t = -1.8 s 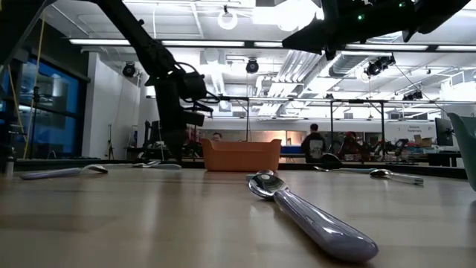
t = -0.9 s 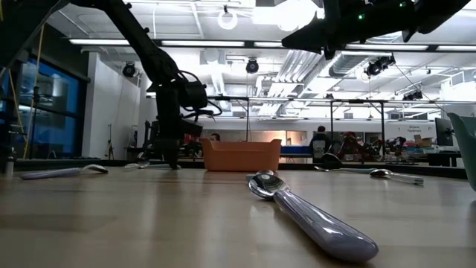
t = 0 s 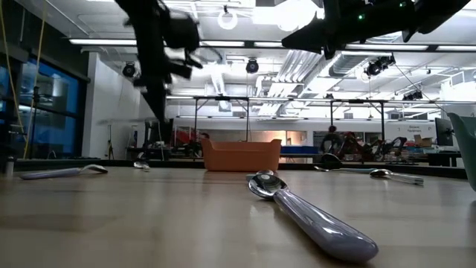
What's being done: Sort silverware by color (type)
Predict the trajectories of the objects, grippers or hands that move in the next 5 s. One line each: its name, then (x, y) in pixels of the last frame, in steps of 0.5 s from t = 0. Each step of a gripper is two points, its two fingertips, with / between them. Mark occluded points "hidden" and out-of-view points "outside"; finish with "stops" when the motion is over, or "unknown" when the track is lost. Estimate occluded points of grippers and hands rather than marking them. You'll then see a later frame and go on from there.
gray-blue handled utensil: (136, 121) (78, 56) (6, 22) hidden hidden hidden hidden hidden hidden hidden hidden
robot's left gripper: (163, 119)/(162, 120) (97, 63)/(96, 61) outside outside outside (13, 35)/outside (195, 61)/(195, 61) (196, 105)/(196, 105) stops
robot's right gripper: (282, 43)/(282, 43) (282, 44)/(282, 44) (282, 44)/(282, 44) (282, 44)/(282, 44) (282, 44)/(282, 44) (283, 54)/(283, 54) (302, 92)/(302, 92) (316, 121)/(319, 121) (314, 134)/(320, 134) (334, 157)/(341, 155) (371, 158)/(381, 156)

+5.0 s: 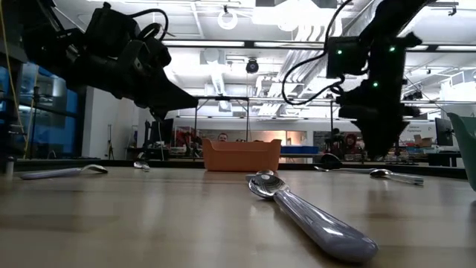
silver spoon: (396, 176) (377, 171) (357, 165) (329, 144) (268, 111) (244, 133) (241, 144) hidden hidden hidden hidden
robot's left gripper: (197, 104)/(197, 104) (197, 104)/(197, 104) (183, 125)/(183, 125) (174, 123)/(174, 123) (175, 119)/(175, 119) (175, 119)/(175, 119) (176, 118)/(176, 118) (176, 118)/(176, 118) (175, 121)/(175, 121) (173, 125)/(173, 125) (172, 130)/(172, 130)
robot's right gripper: (371, 158)/(381, 156) (378, 177)/(392, 176) (367, 178)/(371, 178) (319, 146)/(319, 146) (249, 99)/(250, 99) (232, 132)/(232, 132) (234, 146)/(235, 146) (234, 151)/(234, 151) (224, 133)/(225, 133) (224, 105)/(224, 105) (258, 97)/(258, 97)

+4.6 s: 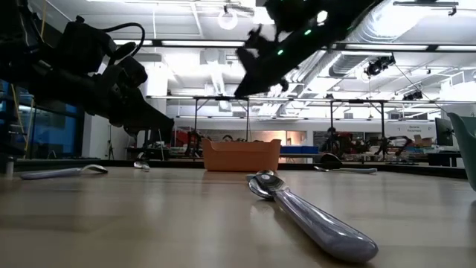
purple handled spoon: (314, 220) (314, 220) (314, 220) (314, 220) (314, 220) (336, 223) (366, 227) hidden hidden hidden hidden
robot's left gripper: (173, 125)/(173, 125) (172, 131)/(172, 130) (154, 152)/(154, 150) (161, 140)/(161, 138) stops
robot's right gripper: (234, 97)/(234, 97) (259, 96)/(259, 96) (264, 96)/(264, 96) (294, 129)/(294, 131) (269, 169)/(274, 184) (260, 190)/(261, 196) (266, 163)/(266, 163) (360, 46)/(360, 46) outside outside (423, 73)/(420, 79)

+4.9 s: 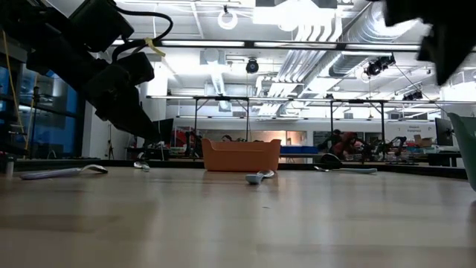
gray-blue handled spoon: (347, 170) (347, 170) (347, 170) (347, 170) (347, 170) (347, 170) (356, 171) (365, 171) (367, 171) (368, 171) (352, 150)
green plastic bin: (466, 147) (466, 147) (466, 147) (466, 147) (467, 142) (468, 137) (470, 129) (472, 122) stops
robot's left gripper: (160, 140)/(159, 139) (159, 141)/(158, 139) (171, 126)/(170, 123) (172, 125)/(172, 122) (172, 125)/(172, 122) (172, 125)/(172, 122) (175, 119)/(176, 116) stops
robot's right gripper: (450, 80)/(446, 87) (363, 115)/(363, 115) (346, 135)/(349, 135) (349, 166)/(353, 165) (350, 171)/(353, 171) (352, 170)/(354, 170) (356, 171)/(357, 170) (352, 163)/(357, 163) (350, 162)/(354, 162) (356, 172)/(359, 171) (359, 164)/(359, 164)

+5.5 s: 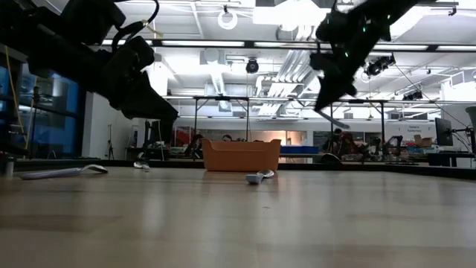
gray-blue handled spoon: (324, 115) (252, 76) (216, 48) (210, 40) (210, 36) (210, 41) (150, 39) (75, 35) hidden hidden hidden
robot's left gripper: (176, 118)/(176, 116) (199, 99)/(199, 95) (204, 79)/(204, 72) (208, 51)/(201, 34) (221, 46)/(218, 35) (223, 41)/(222, 39) (207, 79)/(206, 77) (104, 65)/(102, 61) outside outside outside
robot's right gripper: (318, 113)/(318, 113) (248, 67)/(248, 67) (209, 39)/(209, 39) (206, 20)/(206, 20) (206, 18)/(206, 18) (207, 23)/(207, 24) (221, 32)/(225, 36) (243, 73)/(243, 73) (246, 79)/(246, 79) stops

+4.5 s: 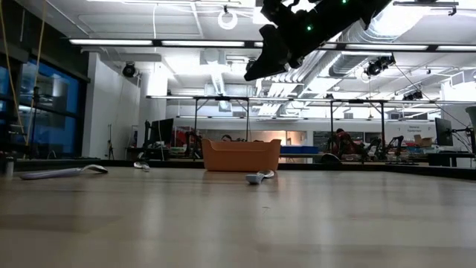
gray-blue plastic bin: hidden hidden hidden hidden (6, 130) (7, 133) (10, 141) (16, 144) stops
robot's left gripper: outside outside outside outside outside outside outside outside (25, 68)/(25, 68) (165, 67)/(165, 67) (208, 107)/(208, 107)
robot's right gripper: (246, 79)/(246, 79) (246, 79)/(246, 79) (246, 79)/(246, 79) (247, 81)/(247, 81) (247, 81)/(247, 81) (247, 81)/(247, 81) (248, 82)/(248, 82) (252, 71)/(252, 71) (271, 85)/(271, 85) (264, 122)/(264, 122) (259, 144)/(267, 146)

